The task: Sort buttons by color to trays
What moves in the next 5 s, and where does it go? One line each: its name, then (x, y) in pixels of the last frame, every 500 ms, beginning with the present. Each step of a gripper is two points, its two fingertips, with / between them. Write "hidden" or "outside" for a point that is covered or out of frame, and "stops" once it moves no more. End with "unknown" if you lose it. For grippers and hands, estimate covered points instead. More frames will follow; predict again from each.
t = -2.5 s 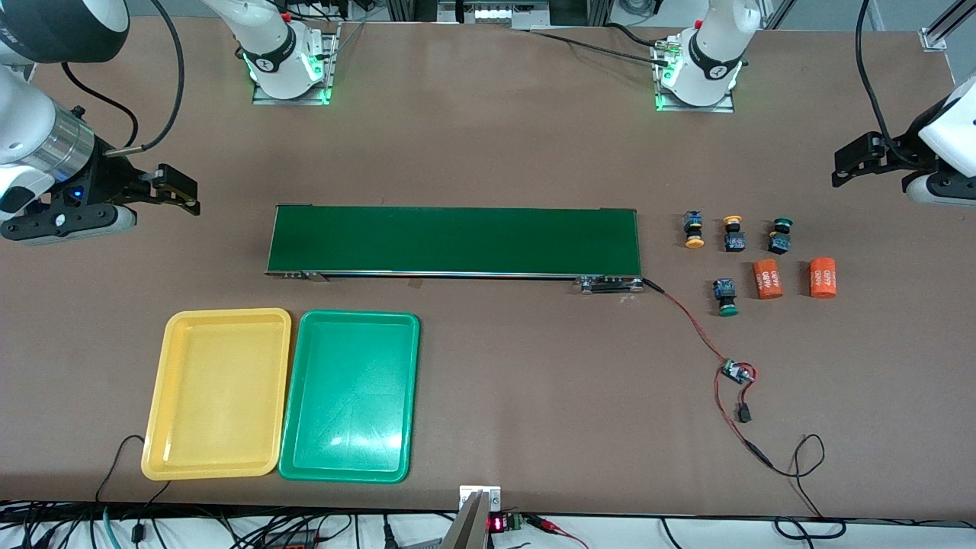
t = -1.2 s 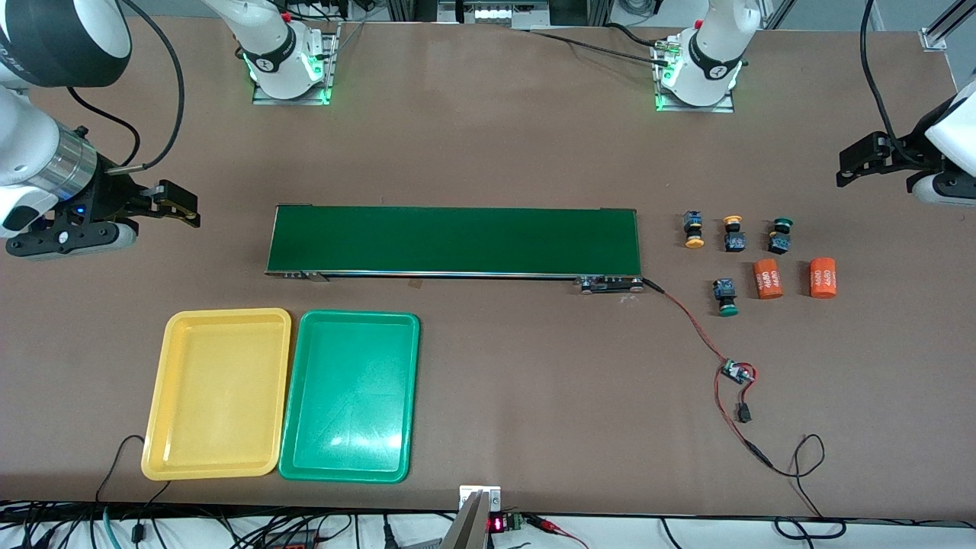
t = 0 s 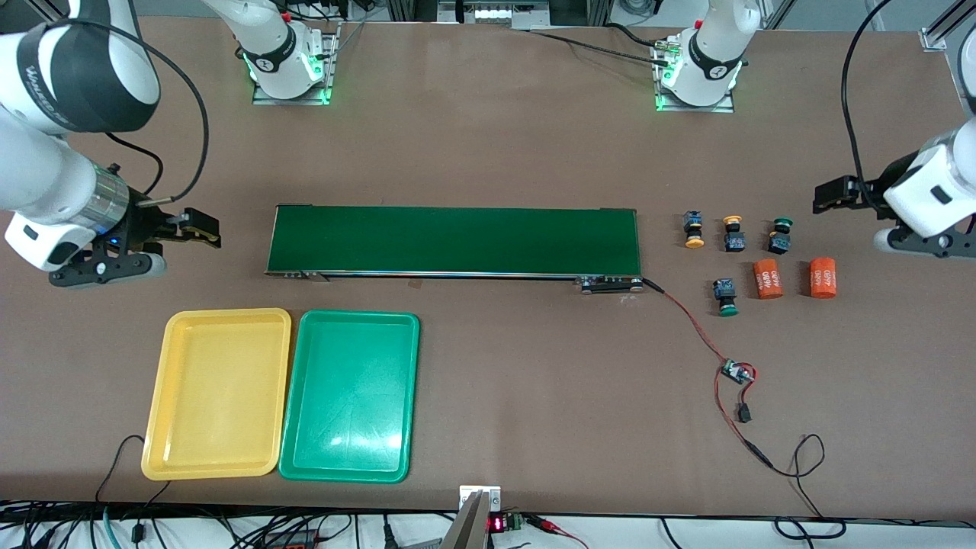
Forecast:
orange cylinder: (767, 279) (767, 279) (767, 279) (767, 279) (770, 281) (767, 285) (712, 276) (607, 247) (576, 233) (576, 233) (565, 230)
robot's left gripper: (816, 208)/(874, 214) (795, 259)/(844, 262) (771, 282)/(814, 284) (752, 282)/(791, 283) (754, 284)/(774, 284) (768, 287)/(789, 288) (696, 266)/(716, 280) (607, 231)/(610, 253) (577, 227)/(579, 247) (579, 220)/(583, 257) (611, 210)/(634, 249)
robot's right gripper: (164, 252)/(217, 244) (184, 262)/(235, 253) stops

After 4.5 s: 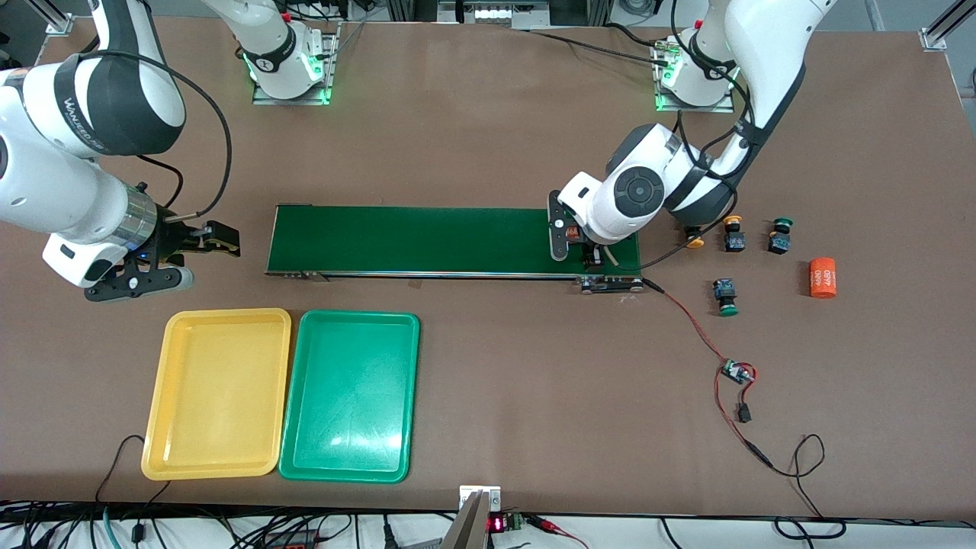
orange cylinder: (576, 233) (565, 230) (557, 235) (549, 241) (539, 240) (530, 239) (522, 238) (514, 238) (504, 238) (496, 238) (487, 238)
green push button: (724, 297) (724, 297) hidden (724, 297) (724, 297) (726, 299) (727, 300) (702, 288) hidden hidden hidden
robot's left gripper: (579, 220)/(583, 257) (610, 209)/(633, 249) (683, 261)/(731, 285) (742, 292)/(791, 300) (717, 302)/(757, 301) (697, 293)/(732, 290) (710, 294)/(726, 292) (703, 282)/(722, 283) (597, 238)/(616, 239) (568, 229)/(585, 230) (567, 234)/(600, 235)

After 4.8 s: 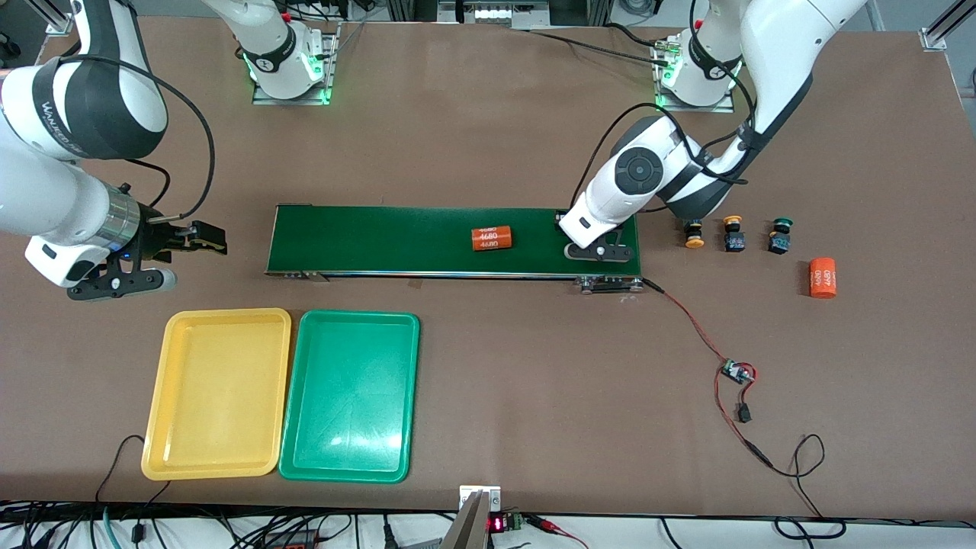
orange cylinder: (491, 238) (482, 238) (473, 238) (463, 238) (454, 238) (445, 238) (436, 237) (427, 237) (418, 236) (408, 236) (399, 236)
green push button: hidden hidden (558, 236) (548, 236) (539, 236) (531, 236) (522, 236) (513, 235) (503, 235) (494, 235) (485, 235)
yellow push button: (694, 230) hidden hidden (694, 230) hidden hidden hidden hidden hidden hidden (578, 241)
robot's left gripper: (565, 230)/(588, 232) (592, 234)/(635, 233) (660, 241)/(707, 239) (675, 240)/(716, 240) (667, 230)/(704, 230) (674, 227)/(703, 227) (684, 233)/(698, 233) (674, 248)/(690, 250) (598, 232)/(613, 234) (579, 235)/(593, 236) (578, 243)/(607, 244)
robot's right gripper: (172, 258)/(223, 250) (171, 257)/(222, 250) (153, 252)/(203, 246) (160, 220)/(209, 214) (221, 211)/(270, 208) (270, 212)/(319, 208) (278, 215)/(326, 209) (267, 218)/(316, 214) (261, 219)/(309, 216) (253, 222)/(302, 220) (239, 226)/(288, 225)

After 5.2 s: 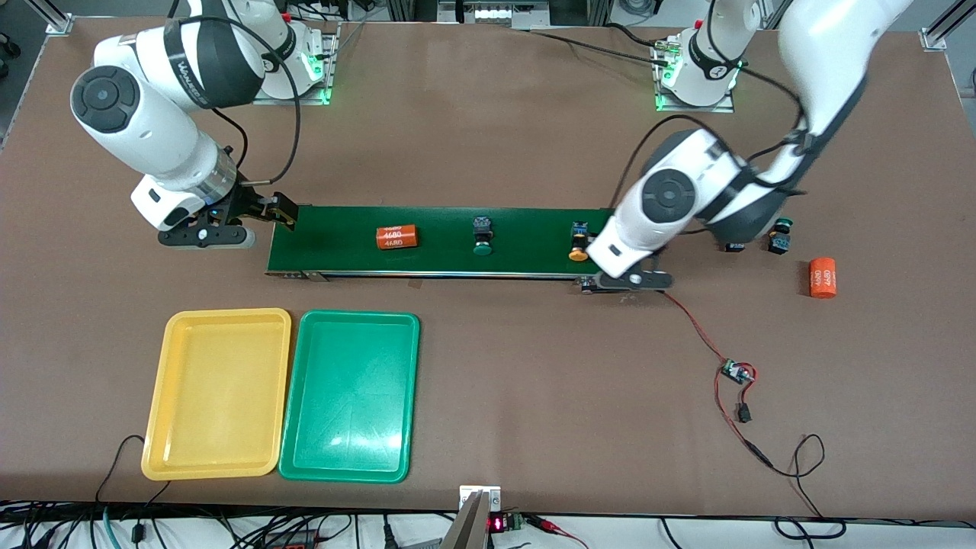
orange cylinder: (396, 236) (388, 236) (379, 236) (370, 236) (361, 236) (352, 236) (344, 236) (335, 237) (325, 238) (316, 239) (305, 239)
green push button: (482, 235) (473, 235) (464, 235) (456, 235) (446, 235) (438, 235) (429, 235) (420, 235) (411, 235) (401, 235) (391, 234)
yellow push button: (578, 241) (569, 241) (560, 241) (552, 241) (543, 241) (534, 241) (525, 241) (516, 241) (507, 240) (497, 239) (487, 239)
orange cylinder: (822, 278) (822, 278) (822, 278) (822, 278) (822, 278) (822, 282) (799, 296) (709, 281) (652, 255) (596, 229) (586, 237)
robot's left gripper: (595, 251)/(635, 251) (697, 265)/(748, 271) (792, 284)/(841, 295) (816, 281)/(861, 292) (799, 268)/(836, 278) (810, 274)/(832, 281) (796, 284)/(816, 298) (698, 263)/(708, 284) (614, 219)/(616, 241) (599, 218)/(600, 240) (622, 215)/(629, 257)
robot's right gripper: (241, 228)/(289, 227) (245, 228)/(293, 227) (243, 226)/(291, 225) (236, 227)/(284, 227) (242, 224)/(290, 224) (276, 224)/(322, 221) (312, 215)/(357, 213) (346, 208)/(389, 207) (357, 215)/(399, 212) (363, 217)/(404, 214) (369, 224)/(409, 221)

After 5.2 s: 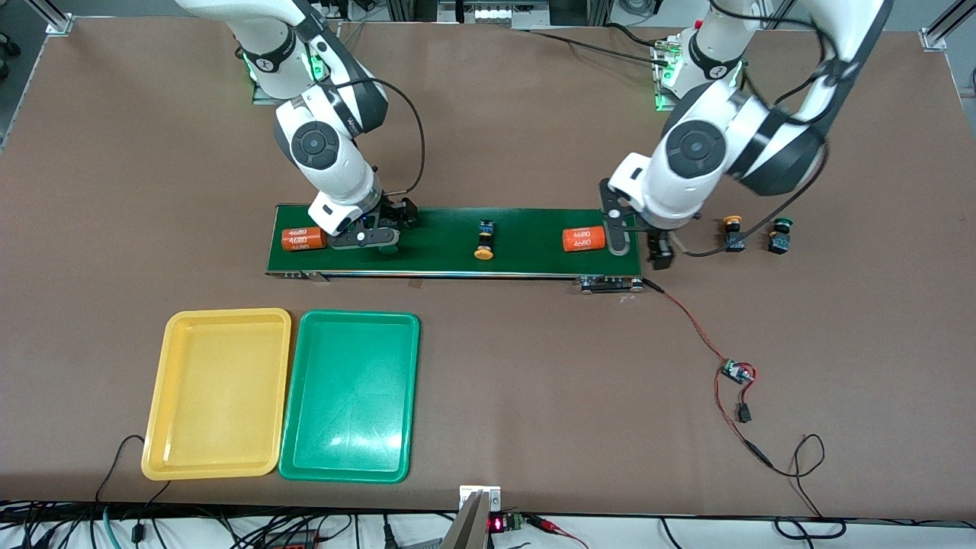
orange cylinder: (302, 239) (293, 239) (287, 239) hidden (270, 242) hidden hidden hidden hidden (226, 276) (226, 276)
green push button: (387, 233) hidden hidden (319, 291) (313, 309) (316, 332) (332, 335) stops
yellow push button: (483, 239) (475, 239) (465, 239) (455, 239) (445, 239) (436, 239) (427, 239) (419, 239) (410, 239) (401, 239) (392, 239)
orange cylinder: (583, 239) (574, 239) (565, 239) (555, 239) (546, 239) (537, 239) (527, 239) (518, 239) (509, 238) (500, 238) (491, 238)
yellow push button: (734, 233) hidden (734, 233) (734, 233) (734, 233) (734, 233) (732, 235) (691, 232) (648, 229) (605, 226) (592, 231)
robot's left gripper: (642, 215)/(652, 258) (718, 226)/(755, 261) (765, 216)/(815, 223) (750, 221)/(794, 225) (730, 233)/(769, 236) (716, 239)/(750, 241) (723, 241)/(739, 242) (741, 244)/(759, 246) (660, 236)/(679, 239) (597, 236)/(614, 239) (582, 240)/(603, 242)
robot's right gripper: (367, 227)/(406, 224) (371, 234)/(388, 233) (348, 260)/(366, 259) (315, 294)/(334, 291) (311, 313)/(328, 309) (311, 333)/(329, 329) (321, 337)/(341, 332) (310, 340)/(344, 332) (282, 309)/(325, 299) (296, 262)/(339, 258) (340, 241)/(383, 239)

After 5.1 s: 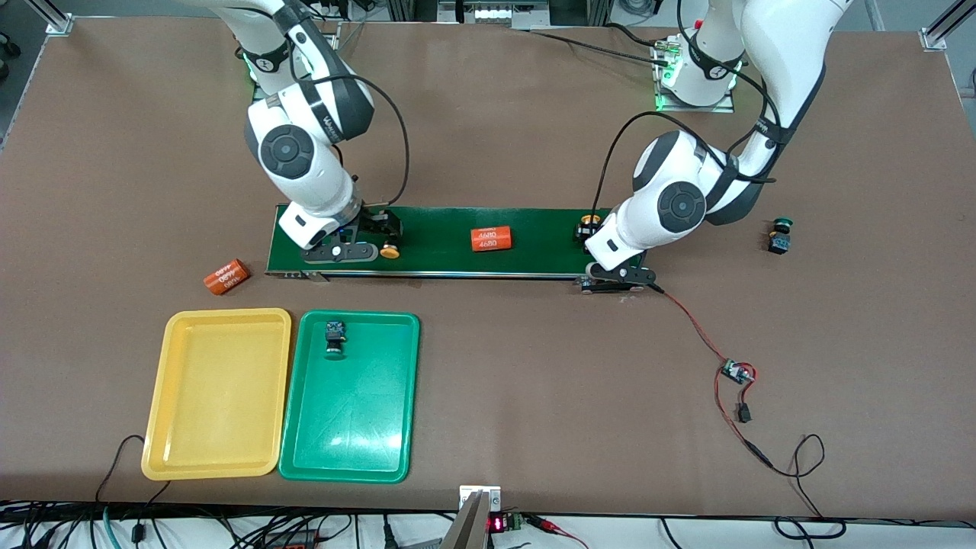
yellow push button: (390, 239) hidden hidden (362, 242) (338, 256) (283, 278) (217, 305) (207, 327) (210, 338) (216, 348) (217, 349)
orange cylinder: (490, 238) (482, 238) (474, 238) (465, 238) (456, 238) (448, 238) (440, 238) (431, 238) (421, 238) (412, 238) (407, 238)
yellow push button: (590, 232) (583, 233) (574, 233) (566, 233) (558, 233) (550, 233) (540, 233) (532, 233) (524, 233) (515, 233) (509, 233)
green push button: (779, 235) (779, 235) (779, 235) (779, 235) (779, 235) (780, 233) (791, 232) (730, 237) (668, 238) (610, 238) (599, 238)
robot's left gripper: (580, 240)/(605, 243) (624, 239)/(668, 240) (726, 246)/(773, 250) (784, 243)/(826, 252) (760, 241)/(797, 250) (760, 243)/(783, 249) (778, 240)/(795, 245) (718, 252)/(735, 256) (624, 250)/(641, 252) (592, 250)/(608, 252) (593, 252)/(633, 256)
robot's right gripper: (345, 238)/(388, 237) (355, 236)/(397, 235) (352, 244)/(384, 243) (354, 249)/(368, 248) (339, 261)/(354, 261) (270, 287)/(287, 286) (210, 315)/(227, 312) (199, 338)/(214, 336) (200, 344)/(216, 341) (184, 349)/(216, 344) (178, 340)/(224, 332)

